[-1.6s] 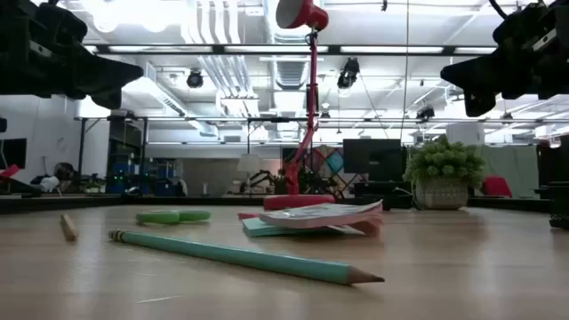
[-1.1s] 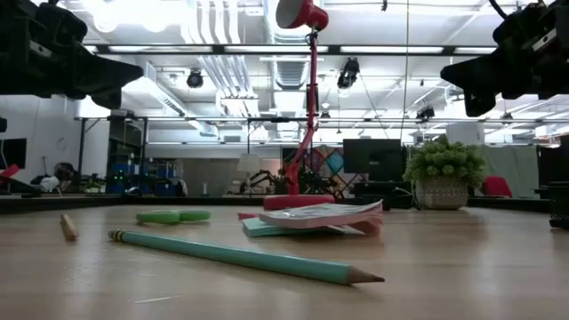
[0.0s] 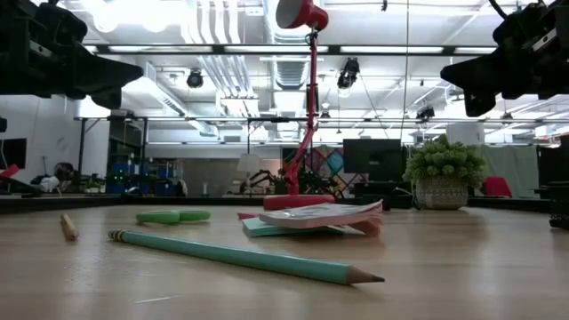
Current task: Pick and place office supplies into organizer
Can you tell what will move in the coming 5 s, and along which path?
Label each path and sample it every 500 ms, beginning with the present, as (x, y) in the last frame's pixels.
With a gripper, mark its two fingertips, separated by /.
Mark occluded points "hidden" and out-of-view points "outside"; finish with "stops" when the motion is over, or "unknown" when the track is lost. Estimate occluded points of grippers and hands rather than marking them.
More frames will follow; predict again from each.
robot's left gripper: (137, 82)/(137, 82) (136, 82)/(136, 82) (136, 82)/(136, 82) (136, 82)/(136, 82) (136, 82)/(136, 82) (136, 82)/(136, 82) (136, 82)/(136, 82) (136, 82)/(136, 82) (137, 82)/(137, 82) (136, 82)/(136, 82) (137, 48)/(137, 48)
robot's right gripper: (441, 74)/(440, 74) (441, 74)/(440, 74) (441, 74)/(440, 74) (441, 74)/(440, 74) (441, 74)/(440, 74) (441, 74)/(440, 74) (441, 74)/(440, 74) (441, 74)/(440, 74) (441, 74)/(440, 74) (445, 27)/(444, 29) (445, 26)/(444, 27)

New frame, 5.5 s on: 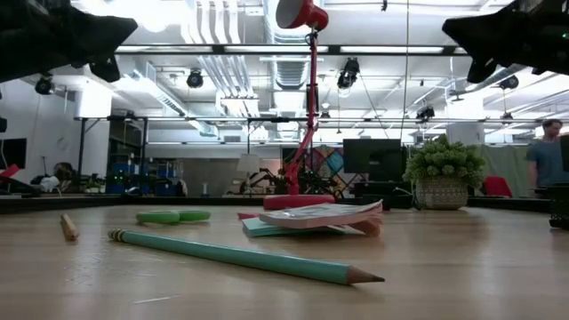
robot's left gripper: (136, 31)/(136, 31) (146, 26)/(143, 21) (138, 2)/outside outside (137, 0)/outside stops
robot's right gripper: (440, 27)/(439, 28) (418, 16)/(410, 30) outside/(360, 5) outside outside/(356, 6) (372, 57)/(362, 61) (375, 136)/(361, 129) (357, 176)/(341, 162) (348, 220)/(322, 187) (355, 227)/(329, 192) (344, 235)/(322, 198)

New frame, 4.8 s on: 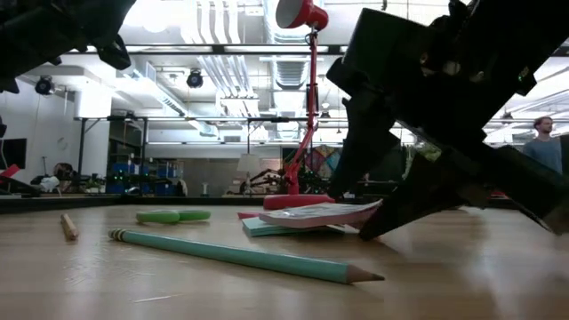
pink sticky note pad: (324, 216) (317, 215) (304, 212) (301, 194) (297, 176) (300, 137) (313, 66) (376, 12) (516, 38) hidden hidden
teal sticky note pad: (294, 227) (294, 227) (285, 225) (279, 224) (272, 224) stops
robot's left gripper: (138, 4)/outside (138, 4)/outside (139, 4)/outside (138, 4)/outside (138, 4)/outside (138, 4)/outside (138, 4)/outside (138, 2)/outside (138, 2)/outside outside outside
robot's right gripper: (357, 238)/(330, 202) (340, 231)/(320, 195) (329, 222)/(322, 205) (328, 221)/(328, 219) (323, 197)/(323, 196) (318, 120)/(318, 120) (331, 55)/(331, 55) outside outside outside outside

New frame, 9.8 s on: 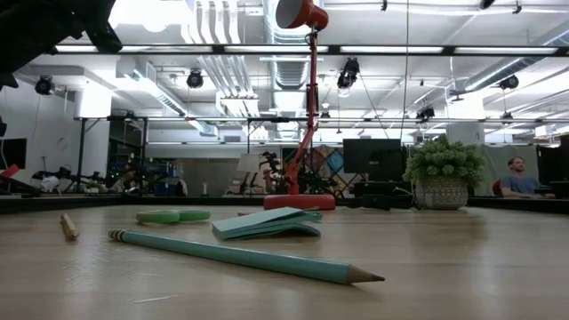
robot's right gripper: outside outside outside outside outside outside (335, 54)/(335, 54) (326, 123)/(311, 119) (319, 218)/(301, 190) (319, 223)/(302, 195) (317, 226)/(298, 197)

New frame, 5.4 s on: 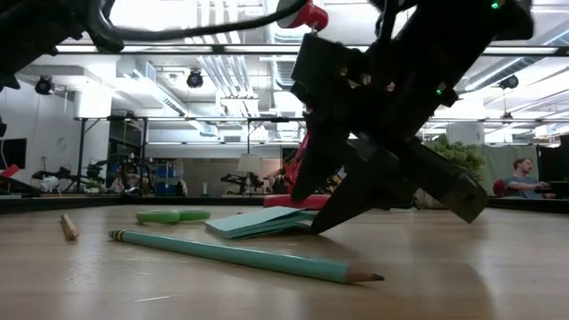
teal sticky note pad: (261, 222) (253, 222) (252, 227) (257, 206) (281, 176) (290, 171) (307, 157) (325, 143) (370, 156) (434, 204) (469, 229)
robot's right gripper: (312, 229)/(294, 204) (301, 225)/(291, 209) (303, 228)/(303, 228) (294, 179)/(294, 179) (303, 115)/(303, 115) (308, 118)/(308, 118) (313, 109)/(313, 109) (323, 76)/(323, 76) (353, 70)/(352, 70) (392, 24)/(392, 24) (446, 11)/(436, 19)

